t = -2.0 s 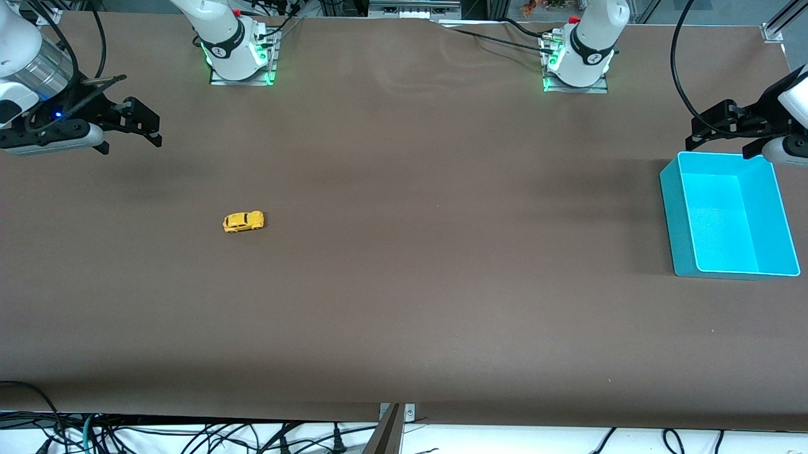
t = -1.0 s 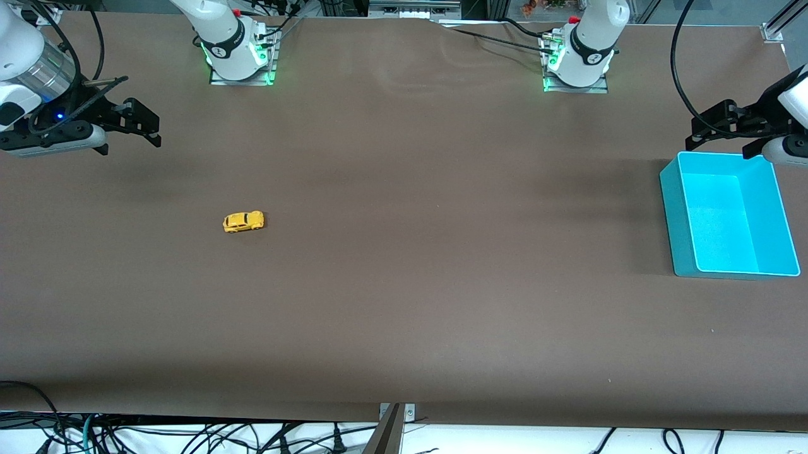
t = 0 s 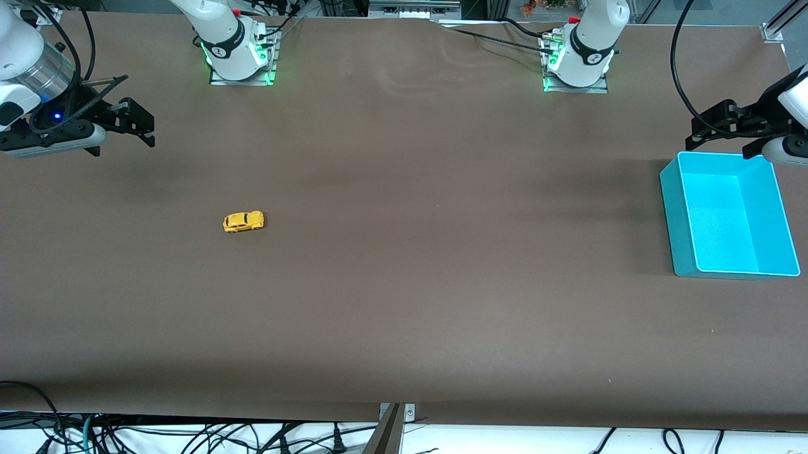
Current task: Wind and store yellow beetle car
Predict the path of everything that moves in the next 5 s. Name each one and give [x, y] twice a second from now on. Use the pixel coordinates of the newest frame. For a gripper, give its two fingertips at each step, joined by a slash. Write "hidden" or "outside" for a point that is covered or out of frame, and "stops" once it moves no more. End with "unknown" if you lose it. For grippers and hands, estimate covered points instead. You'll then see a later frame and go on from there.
robot's right gripper: [100, 151]/[150, 143] [102, 151]/[152, 142] [102, 151]/[151, 142] [99, 151]/[148, 143] [103, 152]/[152, 144] [105, 153]/[153, 144] [120, 159]/[167, 149] [133, 174]/[176, 155] [161, 187]/[192, 157] [192, 209]/[207, 174] [221, 230]/[228, 198]

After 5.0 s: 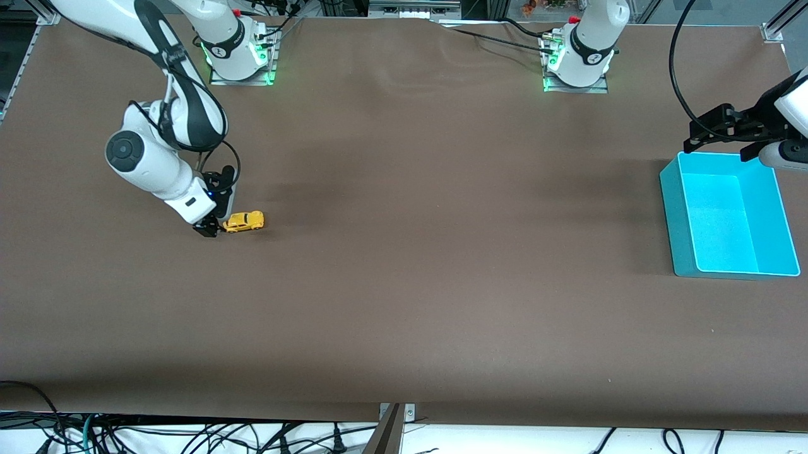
yellow beetle toy car: [244, 222] [244, 222] [245, 223] [244, 225] [239, 226] [234, 227] [217, 228] [177, 225] [185, 224] [273, 228] [382, 233]
robot's right gripper: [221, 230]/[228, 198] [228, 236]/[233, 206] [235, 235]/[239, 213] [239, 231]/[241, 218] [234, 232]/[237, 218] [230, 232]/[233, 219] [209, 233]/[213, 220] [163, 230]/[168, 217] [158, 229]/[163, 216] [168, 240]/[176, 209] [153, 245]/[166, 213]

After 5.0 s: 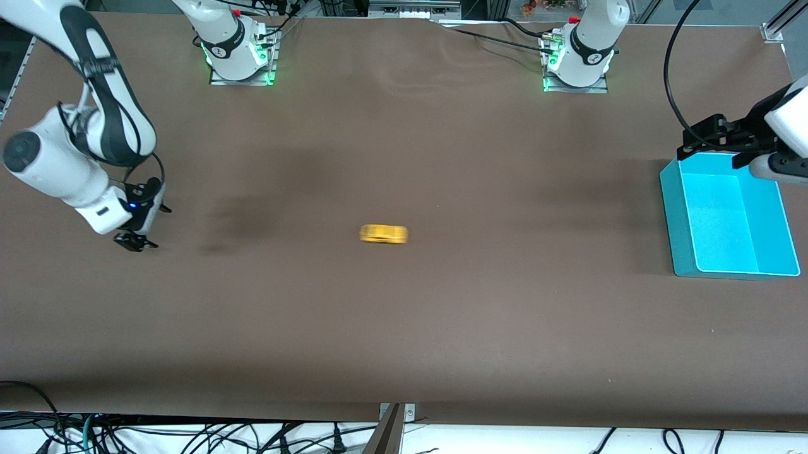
yellow beetle toy car: [384, 233] [557, 240] [648, 241] [647, 241] [646, 241] [646, 241] [646, 241] [646, 241] [647, 242] [651, 242] [666, 232]
robot's left gripper: [680, 155]/[731, 163] [667, 162]/[716, 171] [636, 157]/[673, 186] [643, 181]/[662, 215] [655, 198]/[667, 232] [657, 214]/[665, 248] [650, 224]/[658, 256] [645, 225]/[651, 257] [644, 228]/[649, 255] [646, 236]/[649, 249] [642, 227]/[644, 242]
robot's right gripper: [153, 245]/[165, 213] [106, 197]/[140, 165] [91, 155]/[141, 139] [82, 141]/[132, 135] [66, 143]/[115, 139] [63, 144]/[113, 140] [67, 148]/[116, 144] stops

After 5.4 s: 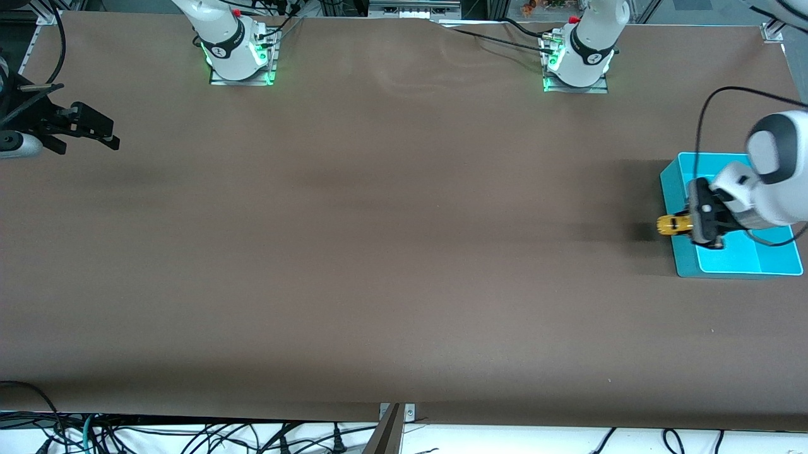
yellow beetle toy car: [678, 224] [736, 216] [725, 229] [717, 233] stops
robot's left gripper: [679, 217]/[681, 233] [739, 208]/[740, 224] [731, 227]/[731, 242] [716, 229]/[716, 243] [710, 222]/[710, 241] [722, 201]/[724, 235] [717, 192]/[730, 231] [682, 183]/[719, 215] [652, 164]/[697, 176] [687, 149]/[734, 156] [682, 150]/[728, 156]

